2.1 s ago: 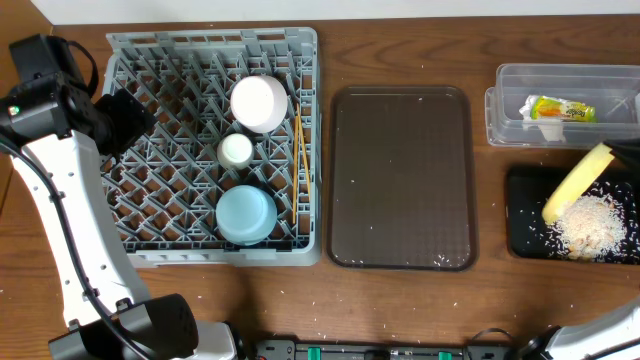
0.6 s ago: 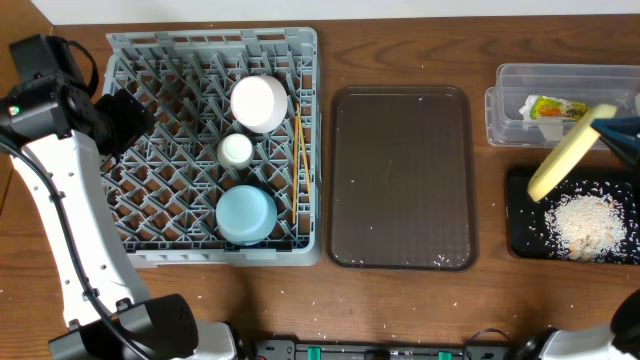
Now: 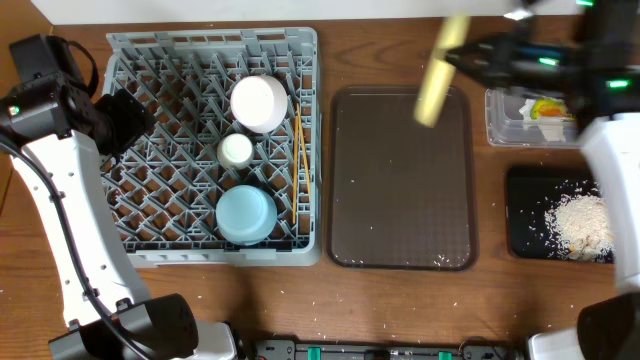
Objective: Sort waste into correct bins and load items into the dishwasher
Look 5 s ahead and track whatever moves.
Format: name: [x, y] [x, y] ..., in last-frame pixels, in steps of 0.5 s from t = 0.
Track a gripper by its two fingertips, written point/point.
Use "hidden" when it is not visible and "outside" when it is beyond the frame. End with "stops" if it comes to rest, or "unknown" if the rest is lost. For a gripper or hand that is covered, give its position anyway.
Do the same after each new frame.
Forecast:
yellow plate: [441, 69] [297, 60] [295, 79] [293, 98] [291, 113] stops
right gripper: [446, 59]/[443, 53] [296, 64]/[291, 59] [358, 108]/[347, 92] [420, 151]/[403, 124] [475, 206]/[454, 170] [489, 278]/[476, 231] [485, 284]/[480, 249] [474, 240]/[508, 236] [479, 214]/[533, 214] [492, 208]/[552, 203] [502, 206]/[566, 201]

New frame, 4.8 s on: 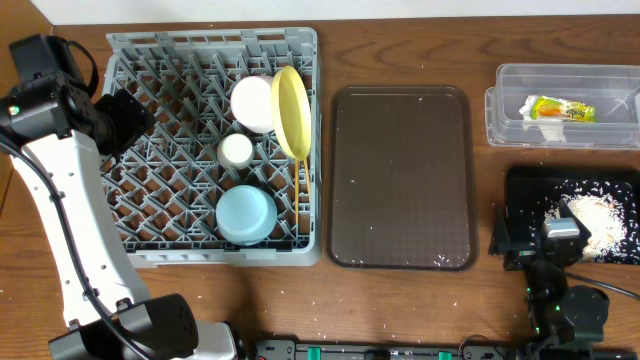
left gripper: [118, 156]/[152, 122] [118, 156]/[152, 122] [118, 156]/[152, 122] [118, 156]/[152, 122] [121, 164]/[157, 132] [148, 184]/[189, 165] [185, 218]/[236, 212] [190, 219]/[249, 210] [196, 216]/[260, 204] [204, 205]/[262, 200] [209, 199]/[263, 200]

